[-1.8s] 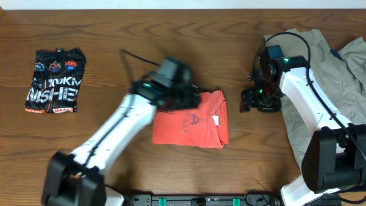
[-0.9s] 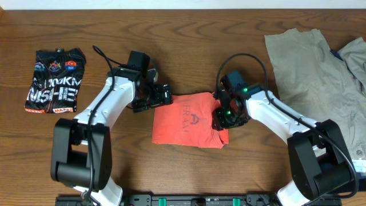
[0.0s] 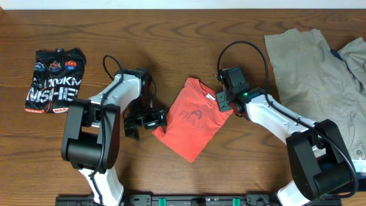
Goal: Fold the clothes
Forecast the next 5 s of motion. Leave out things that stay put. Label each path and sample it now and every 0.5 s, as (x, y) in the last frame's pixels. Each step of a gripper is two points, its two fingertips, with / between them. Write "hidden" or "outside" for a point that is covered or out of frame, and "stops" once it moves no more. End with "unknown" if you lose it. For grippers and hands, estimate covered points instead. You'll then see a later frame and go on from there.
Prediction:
folded red T-shirt: (193, 120) (193, 120) (193, 120) (190, 118) (163, 104) (91, 76) (63, 71) (59, 76) (54, 80) stops
robot's left gripper: (141, 140)/(166, 133) (152, 96)/(176, 95) (169, 95)/(188, 96) (190, 106)/(194, 106) (156, 87)/(157, 87) (73, 58)/(74, 57) (45, 55)/(46, 54) (10, 73)/(37, 57) (60, 65)/(85, 55) (131, 115)/(157, 115) (122, 132)/(151, 131)
robot's right gripper: (220, 99)/(233, 94) (225, 102)/(246, 96) (229, 114)/(252, 107) (229, 115)/(252, 108) (229, 115)/(252, 108) (230, 115)/(252, 109) (230, 115)/(252, 109) (229, 116)/(253, 109) (218, 99)/(245, 92) (246, 101)/(273, 104) (261, 115)/(290, 121)

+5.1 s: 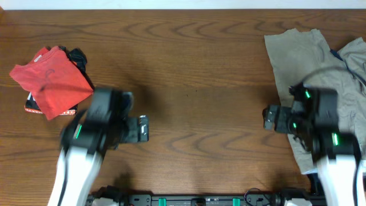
robot's left gripper: (119, 128)/(149, 127) (95, 134)/(129, 136) (94, 135)/(128, 138) (94, 135)/(128, 138) (94, 135)/(128, 138) (94, 135)/(128, 138) (94, 135)/(128, 138) (94, 135)/(128, 138) (96, 137)/(128, 137) (100, 120)/(128, 117) (100, 119)/(128, 117)
robot's right gripper: (264, 112)/(293, 116) (272, 134)/(304, 136) (270, 144)/(301, 146) (268, 135)/(301, 133) (262, 115)/(294, 109) (257, 118)/(289, 112) stops

